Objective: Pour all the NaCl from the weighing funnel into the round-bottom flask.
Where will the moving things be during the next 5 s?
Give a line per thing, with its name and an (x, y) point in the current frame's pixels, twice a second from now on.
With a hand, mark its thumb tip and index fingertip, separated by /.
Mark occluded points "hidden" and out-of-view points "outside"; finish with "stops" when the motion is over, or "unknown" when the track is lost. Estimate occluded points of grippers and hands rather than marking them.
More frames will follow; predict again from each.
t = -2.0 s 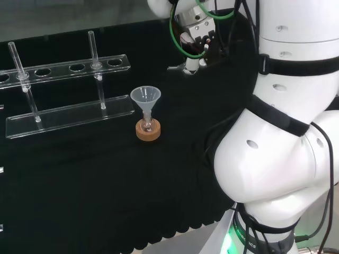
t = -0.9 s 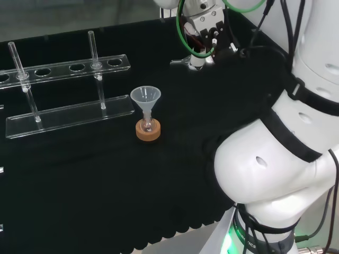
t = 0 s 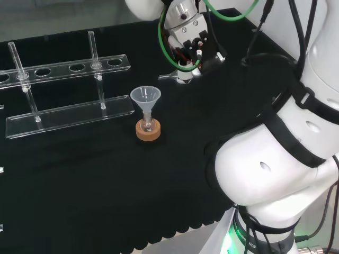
glass weighing funnel: (177, 77) (175, 80) (173, 82) (172, 84) (176, 81) (181, 79) (169, 85) (146, 95) (123, 105) (147, 87) (172, 70)
white NaCl powder: (182, 81) (179, 83) (177, 86) (175, 87) (179, 84) (182, 82) (171, 87) (149, 97) (128, 107) (153, 90) (176, 74)
robot hand: (184, 77)/(191, 75) (181, 79)/(188, 77) (179, 81)/(184, 78) (177, 83)/(182, 79) (180, 80)/(185, 77) (183, 77)/(188, 74) (171, 82)/(177, 79) (150, 92)/(156, 89) (129, 102)/(136, 99) (154, 84)/(160, 81) (180, 70)/(186, 67)

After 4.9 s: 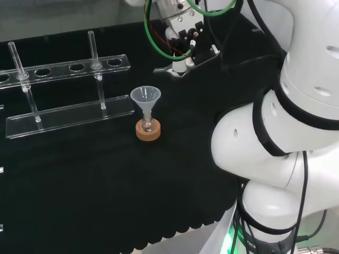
glass weighing funnel: (172, 70) (171, 70) (167, 78) (164, 82) (164, 84) (162, 86) (153, 76) (167, 79) (173, 81) (167, 82) (167, 82)
white NaCl powder: (176, 74) (176, 74) (171, 81) (169, 85) (169, 86) (166, 88) (158, 78) (171, 81) (176, 84) (171, 85) (172, 85)
robot hand: (180, 70)/(185, 67) (180, 70)/(186, 67) (175, 77)/(181, 73) (172, 80)/(178, 77) (172, 82)/(177, 79) (168, 84)/(173, 81) (160, 73)/(166, 71) (173, 76)/(178, 74) (177, 79)/(181, 76) (173, 80)/(177, 77) (172, 80)/(177, 77)

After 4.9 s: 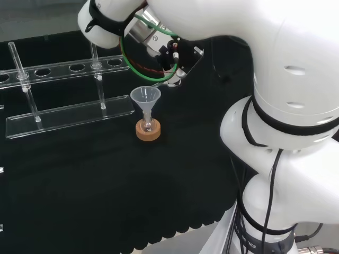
robot hand: (173, 80)/(177, 77) (169, 80)/(174, 78) (165, 81)/(170, 78) (161, 81)/(166, 78) (158, 82)/(163, 79) (155, 82)/(161, 80) (153, 83)/(158, 80) (152, 83)/(157, 81) stops

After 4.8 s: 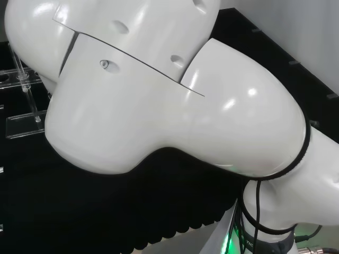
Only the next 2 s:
robot hand: (150, 84)/(155, 81) (151, 81)/(157, 79) (154, 76)/(159, 74) (159, 67)/(165, 64) (168, 57)/(173, 54)

